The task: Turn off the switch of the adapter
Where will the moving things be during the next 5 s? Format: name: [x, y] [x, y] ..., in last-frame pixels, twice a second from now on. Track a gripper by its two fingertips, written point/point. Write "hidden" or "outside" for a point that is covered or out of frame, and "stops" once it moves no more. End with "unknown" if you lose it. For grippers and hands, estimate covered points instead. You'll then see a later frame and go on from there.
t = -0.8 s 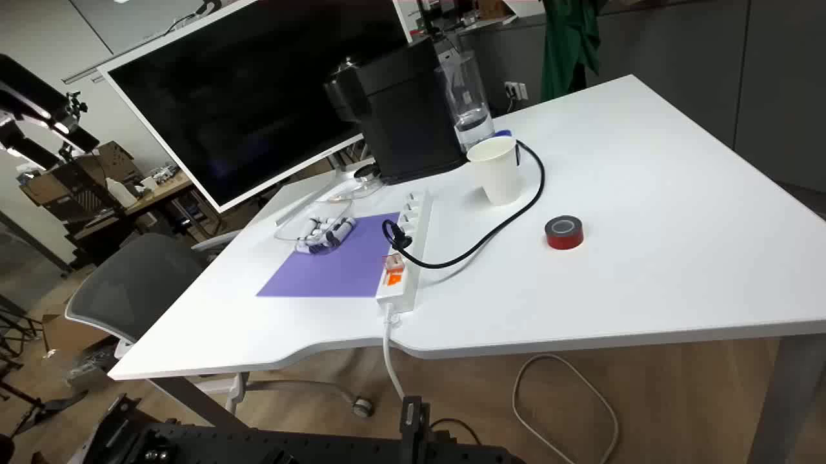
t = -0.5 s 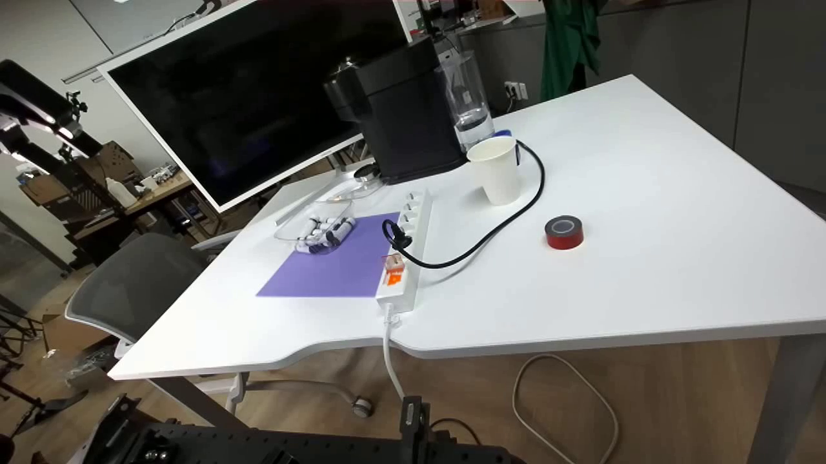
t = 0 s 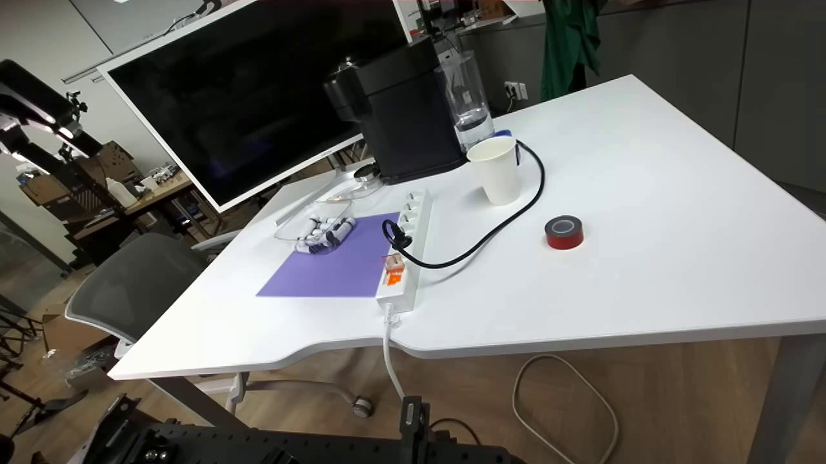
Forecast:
gripper: [95, 150]/[58, 166] [144, 129]/[111, 146] [247, 159]/[213, 168] [301, 216]/[285, 219] [320, 245]/[319, 245] [330, 248]/[329, 248] [353, 263]/[353, 263] [380, 272]/[379, 272] [393, 269]/[392, 269] [390, 266]/[390, 266] [389, 276]/[388, 276]

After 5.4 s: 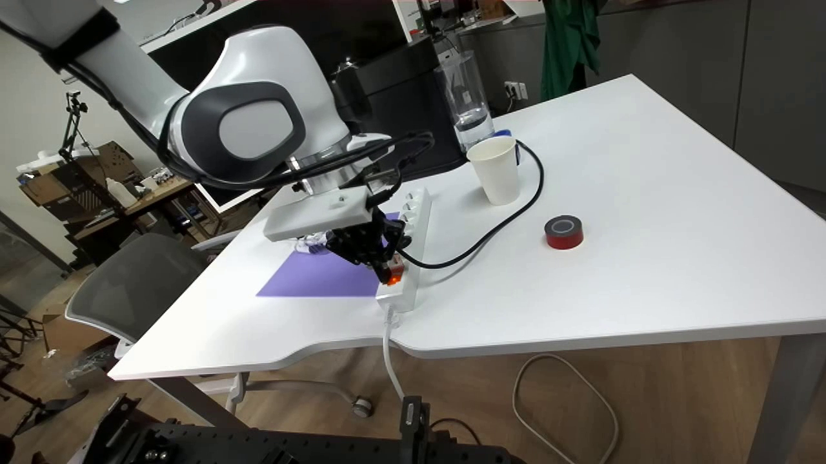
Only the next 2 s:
gripper: [389, 278]/[388, 278] [392, 280]/[392, 280] [394, 274]/[394, 274] [377, 227]/[360, 229] [358, 164]/[311, 179]

